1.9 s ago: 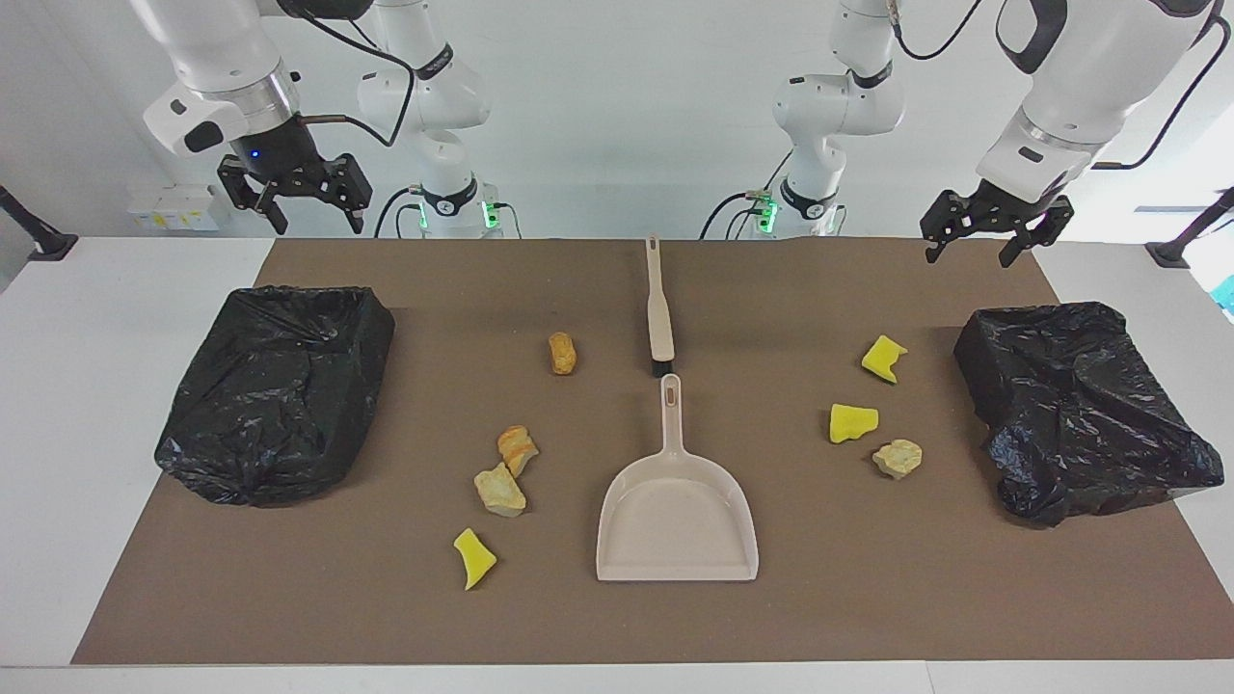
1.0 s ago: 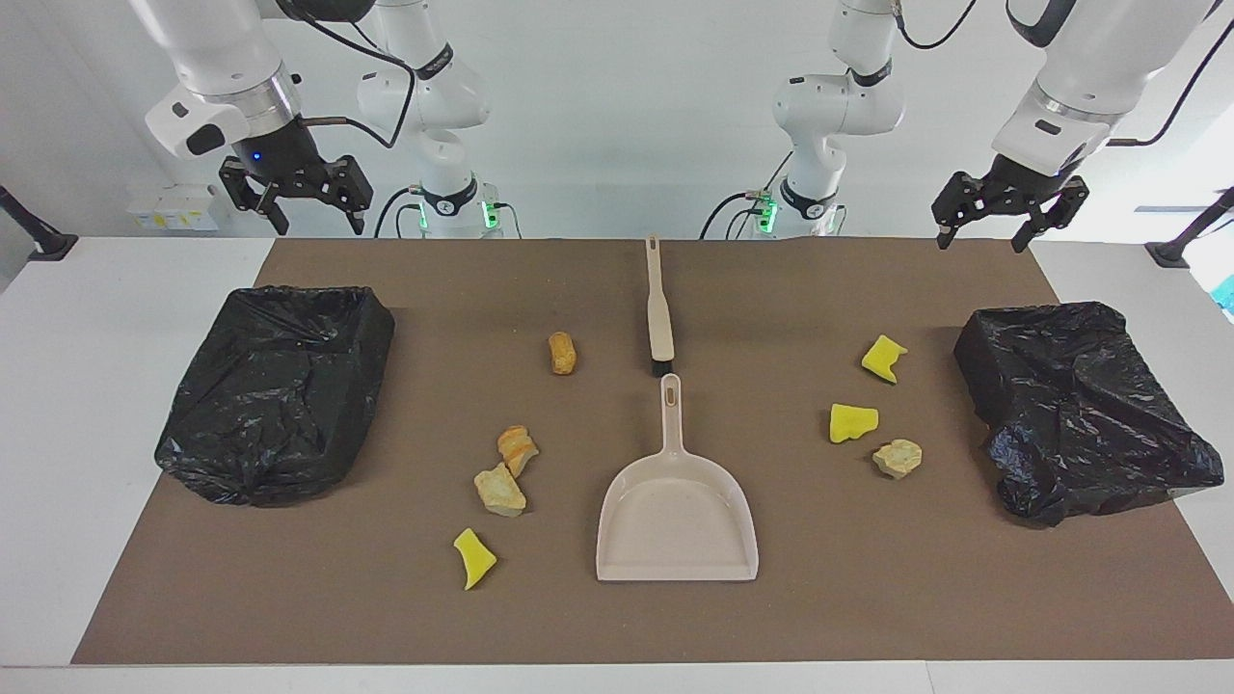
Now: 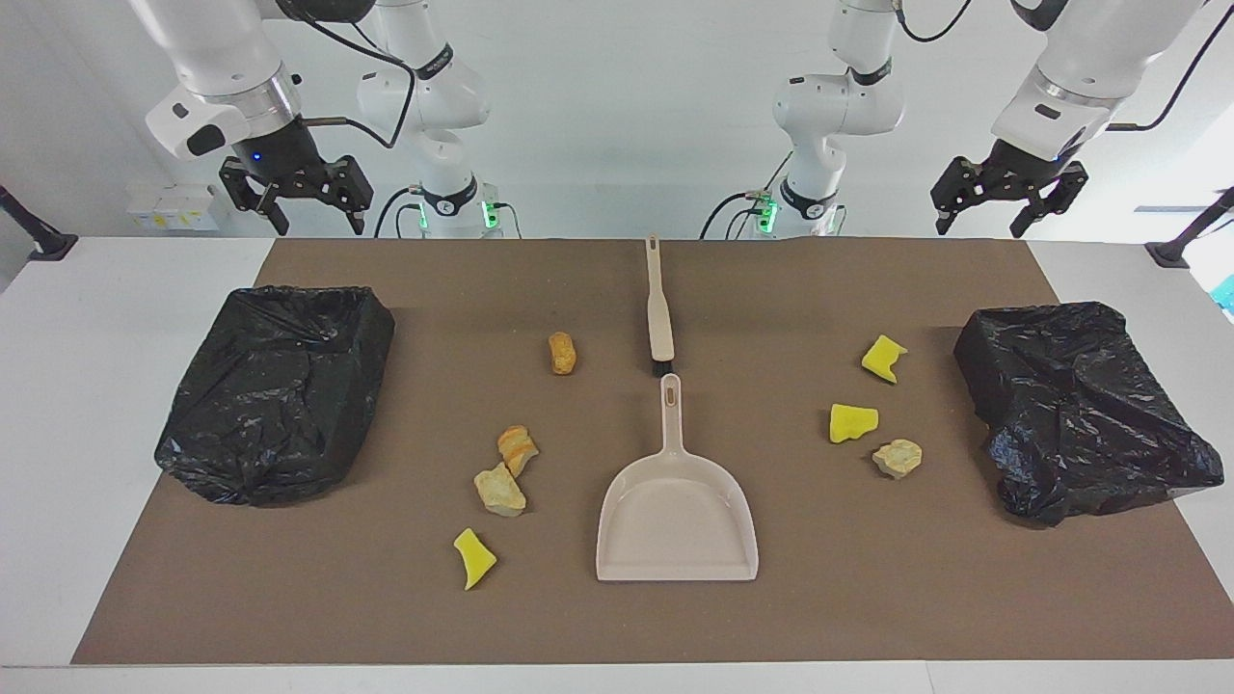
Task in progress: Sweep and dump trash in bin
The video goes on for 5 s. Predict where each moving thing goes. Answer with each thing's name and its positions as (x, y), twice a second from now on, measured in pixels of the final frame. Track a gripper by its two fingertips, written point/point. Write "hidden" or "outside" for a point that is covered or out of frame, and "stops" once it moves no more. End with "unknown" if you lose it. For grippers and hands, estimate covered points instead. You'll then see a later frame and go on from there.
robot's left gripper: (945, 229)/(1015, 231) (937, 229)/(1006, 232) (937, 228)/(1005, 231) (936, 227)/(1005, 230) (927, 225)/(995, 229) (851, 248)/(912, 257) (748, 228)/(803, 235) (687, 225)/(738, 230) (646, 234)/(694, 238) (637, 260)/(683, 264) (638, 265)/(683, 267)
robot's right gripper: (288, 231)/(358, 231) (288, 231)/(358, 231) (289, 231)/(359, 231) (292, 231)/(361, 231) (335, 251)/(401, 246) (419, 311)/(481, 307) (509, 349)/(567, 352) (580, 392)/(637, 396) (630, 415)/(687, 415) (647, 416)/(692, 413) (652, 424)/(671, 423)

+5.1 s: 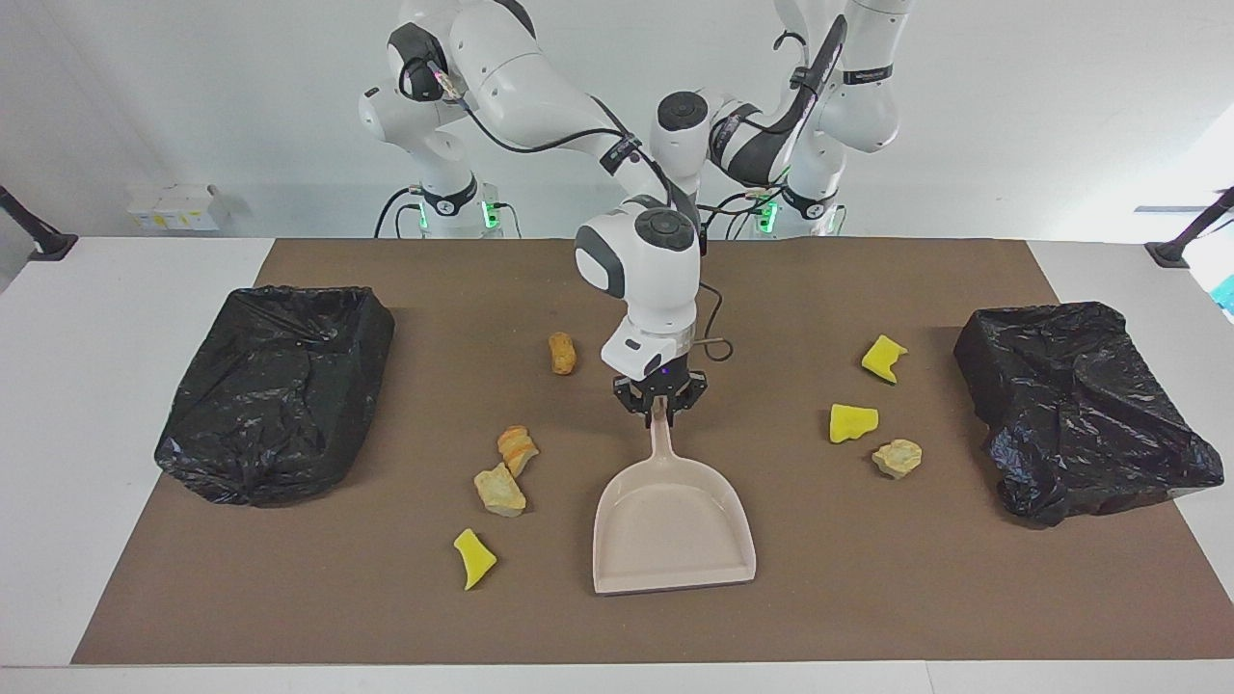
beige dustpan: (671, 513) (669, 511) (624, 458) (602, 412) (627, 385) (629, 376) (641, 380) stops
beige hand brush: (659, 312) (659, 312) (663, 310) (734, 312) (813, 320) (907, 361) (955, 397) (960, 435) (913, 436) (858, 415) (835, 401)
yellow sponge piece: (852, 422) (852, 422) (852, 422) (852, 422) (852, 422) (852, 422) (852, 422) (852, 422) (845, 420) (805, 408) (784, 402)
pale bread chunk: (897, 459) (897, 459) (897, 459) (897, 459) (897, 459) (897, 459) (897, 459) (897, 459) (876, 450) (826, 436) (804, 430)
robot's left gripper: (637, 265)/(682, 267) (640, 270)/(678, 272) (655, 268)/(668, 268) (719, 259)/(733, 258) (785, 259)/(801, 257) (877, 302)/(893, 300) (938, 342)/(954, 341) (952, 391)/(969, 391) (913, 375)/(928, 378) (854, 354)/(869, 356) (795, 337)/(809, 337)
robot's right gripper: (651, 425)/(669, 424) (640, 420)/(659, 418) (569, 377)/(586, 369) (527, 349)/(540, 336) (551, 344)/(560, 330) (557, 350)/(561, 335) (571, 362)/(574, 347) stops

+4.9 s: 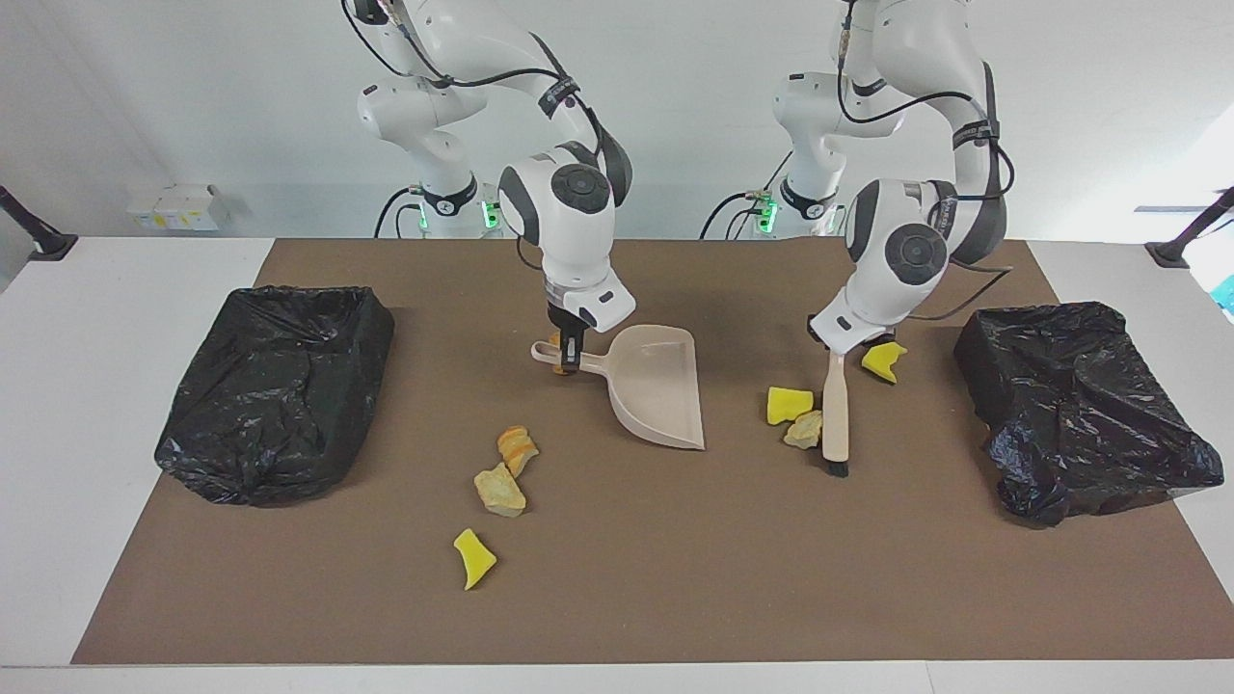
beige hand brush: (835, 407) (833, 371) (902, 331) (923, 315) (898, 329) (870, 375) (818, 387) (744, 375) (684, 350) (683, 330) (699, 307)
yellow and green sponge piece: (883, 359) (883, 359) (883, 359) (883, 359) (872, 362) (853, 389) (801, 395) (723, 381) (659, 359) stops
yellow sponge piece: (789, 403) (760, 395) (760, 395) (760, 395) (760, 395) (760, 395) (747, 395) (694, 386) (635, 371) (624, 365) (619, 370)
pale bread chunk: (806, 430) (795, 428) (791, 428) (791, 428) (791, 428) (791, 428) (773, 427) (718, 412) (658, 393) (647, 387) (644, 393)
robot's left gripper: (800, 339)/(814, 339) (806, 312)/(820, 310) (865, 282)/(878, 277) (886, 272)/(898, 266) (862, 287)/(875, 282) (835, 331)/(847, 328) (807, 345)/(821, 344) (746, 330)/(760, 332) (681, 301)/(694, 305) (680, 285)/(694, 287) (690, 249)/(704, 250)

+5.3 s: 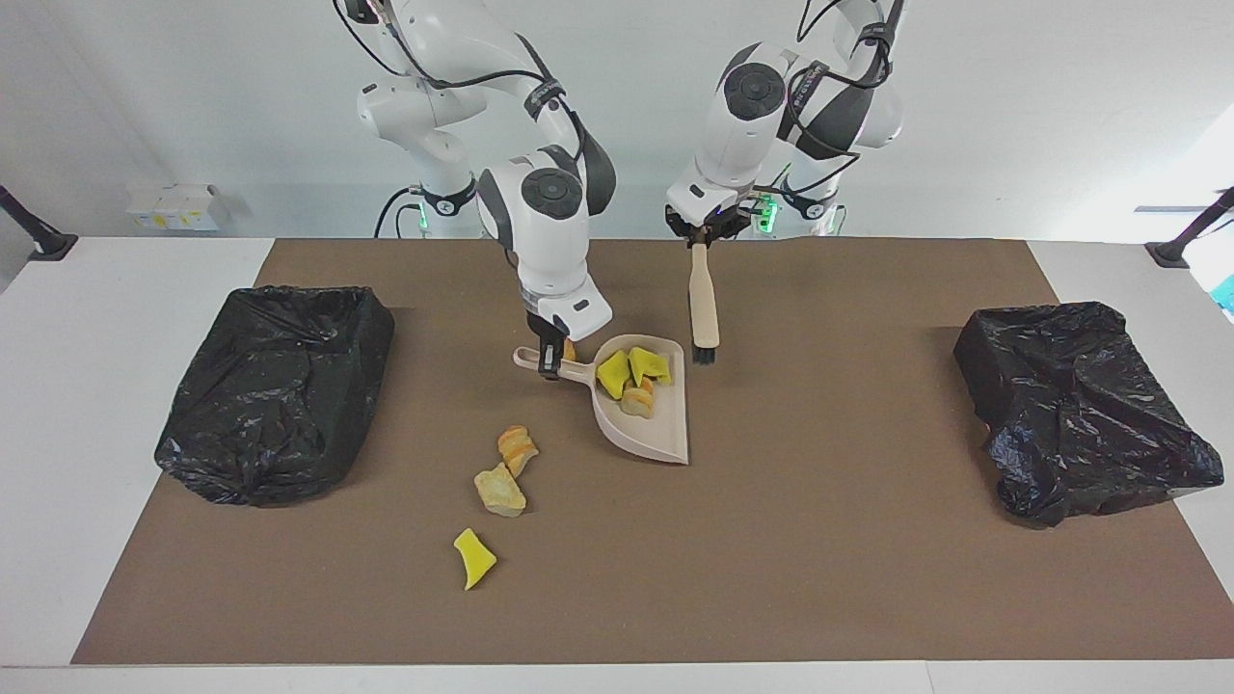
beige dustpan: (629, 393) (603, 394) (551, 389) (449, 372) (327, 346) (242, 333) (195, 336) stops
beige hand brush: (702, 299) (703, 273) (693, 262) (678, 263) stops
yellow and green sponge piece: (650, 364) (631, 362) (581, 354) (483, 338) (361, 314) (283, 304) (247, 312) (246, 330) (281, 361) (308, 362) (314, 353)
yellow sponge piece: (613, 374) (590, 372) (538, 365) (438, 348) (315, 327) (236, 310) (199, 311) (197, 323) (215, 332) (226, 338) (234, 338)
pale bread chunk: (638, 399) (617, 398) (566, 392) (468, 374) (348, 350) (263, 340) (220, 348) (220, 365) (268, 396) (291, 411) (291, 411)
robot's left gripper: (692, 237)/(706, 237) (686, 219)/(699, 217) (664, 221)/(676, 219) (657, 228)/(668, 227) (653, 227)/(665, 226) (645, 228)/(675, 225) (645, 235)/(690, 229) (717, 244)/(770, 241) (823, 265)/(887, 266) (866, 259)/(934, 261) (906, 268)/(973, 266)
robot's right gripper: (545, 379)/(548, 364) (502, 375)/(506, 359) (421, 371)/(427, 353) (344, 356)/(349, 338) (224, 337)/(231, 319) (119, 305)/(129, 288) (75, 289)/(89, 272) (63, 279)/(82, 265) (72, 275)/(92, 260) (75, 268)/(95, 254) (72, 259)/(92, 244)

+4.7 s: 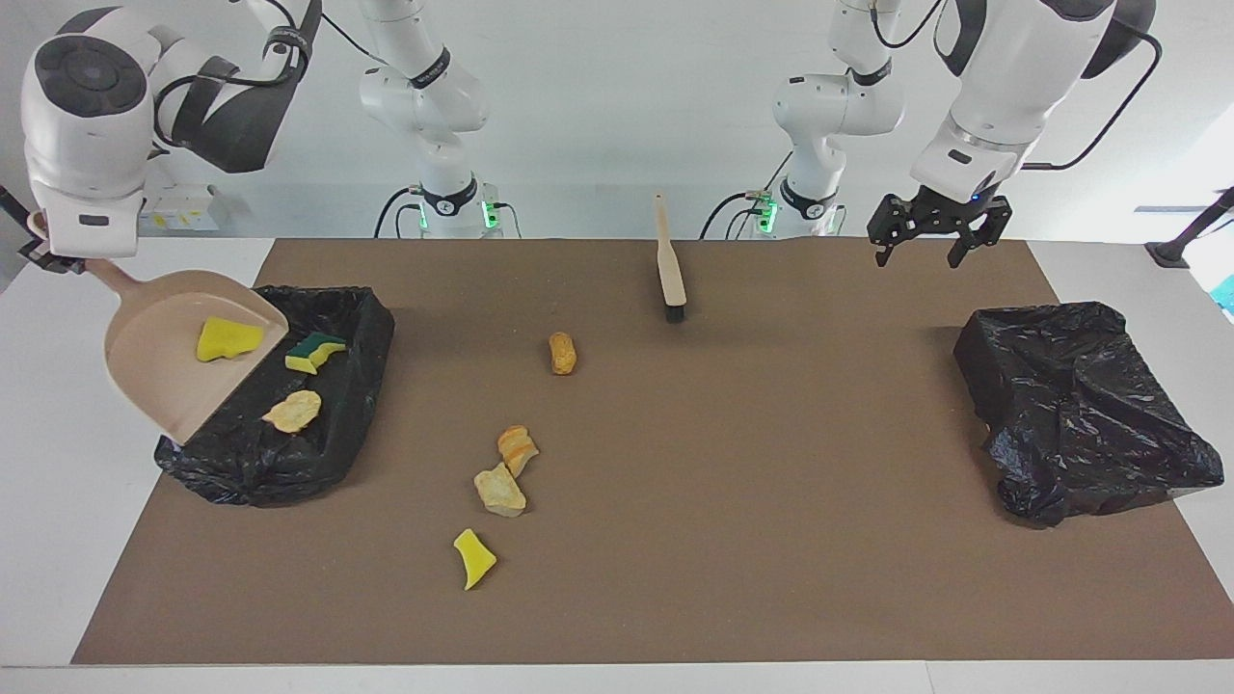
beige dustpan: (185, 343) (187, 332) (185, 326) (167, 335) (187, 330) (219, 327) (277, 336) (310, 365) (355, 388) (473, 409) (600, 429)
yellow sponge piece: (228, 339) (239, 337) (239, 330) (239, 346) (243, 372) (246, 391) stops
robot's left gripper: (884, 262)/(951, 262) (913, 274)/(981, 272) (915, 273)/(985, 274) (915, 273)/(985, 274) (915, 273)/(985, 274) (921, 273)/(991, 274) stops
robot's right gripper: (73, 267)/(94, 253) (86, 256)/(105, 241) (80, 256)/(97, 239) (60, 271)/(76, 253) (58, 272)/(73, 254) (106, 260)/(121, 243) (168, 260)/(188, 247) (238, 277)/(261, 269) (358, 299)/(381, 294) (485, 322)/(506, 320) (602, 339)/(621, 338)

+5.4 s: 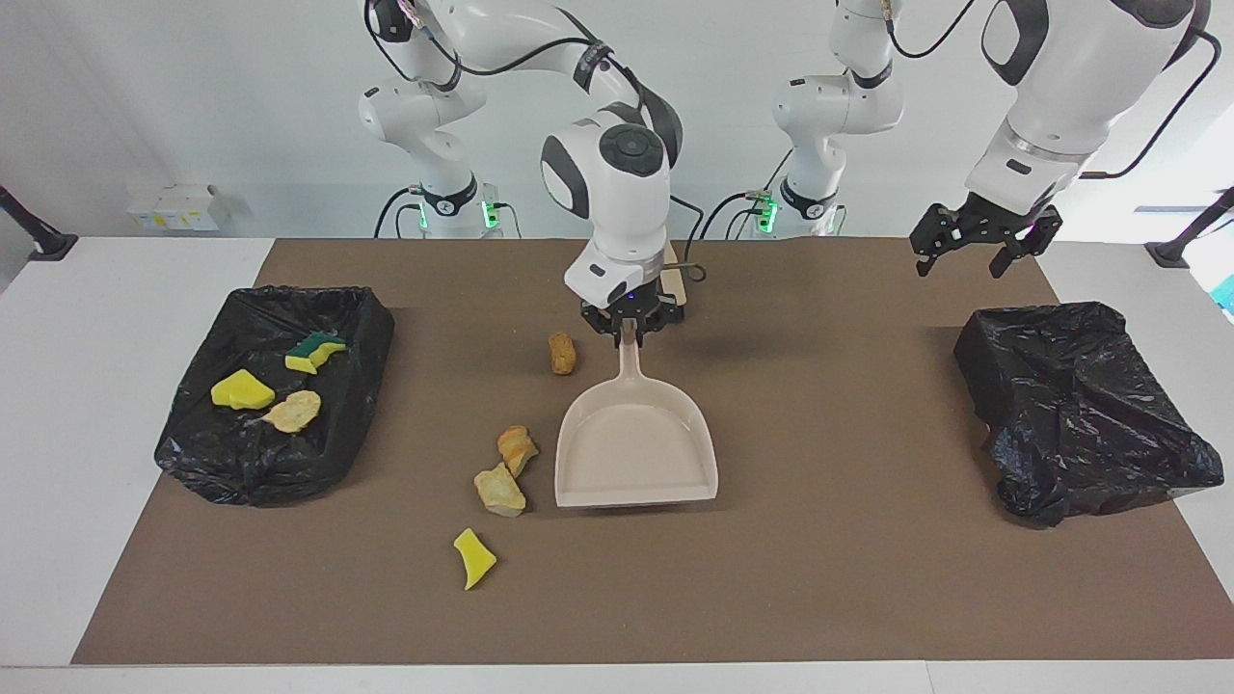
beige dustpan: (634, 436) (688, 455) stops
beige hand brush: (669, 264) (669, 264) (669, 264) (669, 264) (669, 264) (669, 264) (669, 264) (669, 264) (660, 264) (631, 262) (598, 258)
robot's left gripper: (925, 270)/(994, 270) (925, 270)/(993, 270) (920, 265)/(988, 265) (923, 252)/(991, 252) (870, 266)/(938, 271) (751, 319)/(811, 328) (679, 355)/(734, 362) (660, 370)/(711, 371) (647, 376)/(697, 374) (654, 380)/(696, 378) (674, 383)/(691, 383)
robot's right gripper: (657, 362)/(675, 362) (671, 371)/(712, 371) (648, 335)/(703, 334) (636, 270)/(686, 267) (629, 234)/(676, 229) (632, 231)/(673, 228) (640, 234)/(678, 231) (653, 239)/(668, 238) (654, 239)/(665, 238) (625, 221)/(637, 221) (582, 224)/(596, 225)

